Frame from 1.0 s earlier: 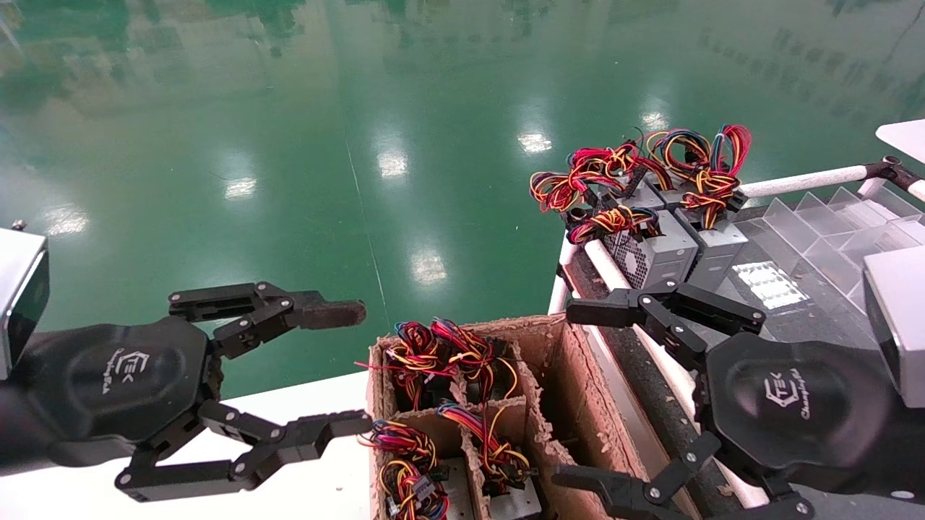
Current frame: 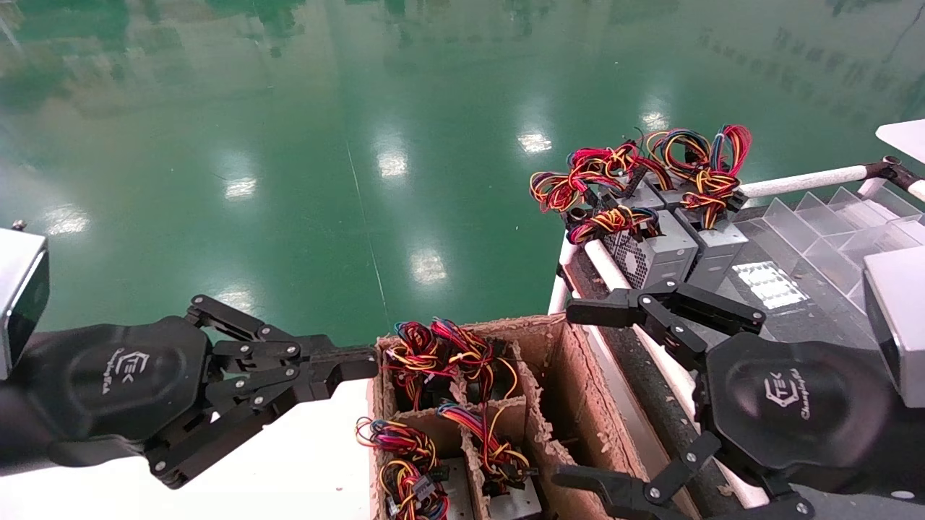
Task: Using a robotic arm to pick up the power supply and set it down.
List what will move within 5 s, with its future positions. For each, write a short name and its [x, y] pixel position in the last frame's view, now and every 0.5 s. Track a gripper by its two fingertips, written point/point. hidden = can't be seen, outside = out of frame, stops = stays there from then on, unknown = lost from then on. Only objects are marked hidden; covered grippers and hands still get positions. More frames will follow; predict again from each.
grey power supply with coloured cables: [503, 488] [503, 488] [503, 488] [503, 488] [503, 488] [503, 487] [509, 468] [552, 379] [654, 287] [758, 272] [802, 256]
robot's left gripper: [379, 369]/[379, 354] [379, 369]/[379, 355] [375, 392]/[375, 334] [361, 427]/[362, 309] [348, 448]/[351, 297] stops
robot's right gripper: [558, 472]/[566, 341] [556, 462]/[567, 339] [511, 458]/[531, 375] [467, 466]/[488, 396] [452, 456]/[469, 404] [453, 442]/[461, 419] [465, 404]/[467, 398] [536, 267]/[538, 262] [700, 131]/[703, 126] [820, 134]/[825, 130] [835, 139]/[840, 136]

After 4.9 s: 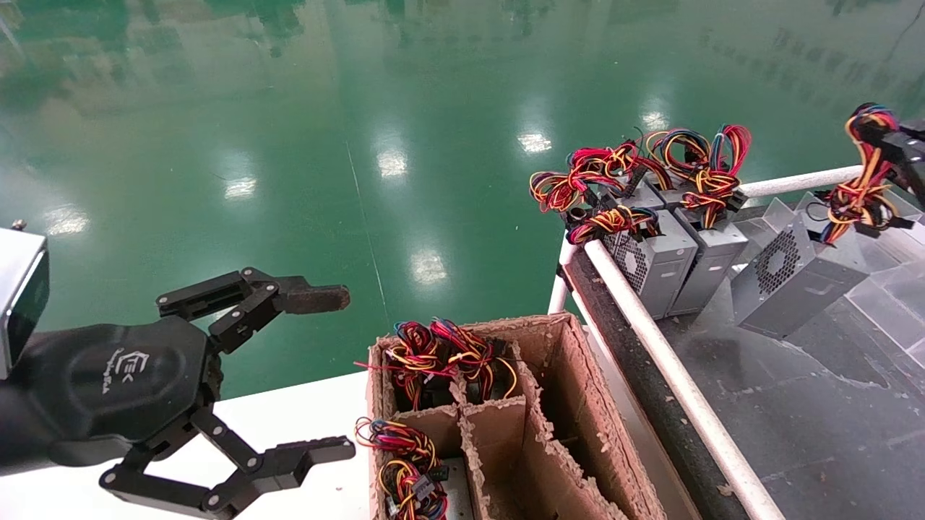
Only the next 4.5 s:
grey power supply with coloured cables: [811, 257] [765, 251] [747, 240] stops
robot's right gripper: [844, 136]/[849, 133] [782, 137]/[786, 134] [743, 129]/[747, 126] [737, 133]/[743, 128] [755, 112]/[779, 98] [760, 85]/[810, 57] [716, 111]/[769, 67] [652, 184]/[693, 124] [585, 337]/[606, 245] [554, 504]/[559, 362]

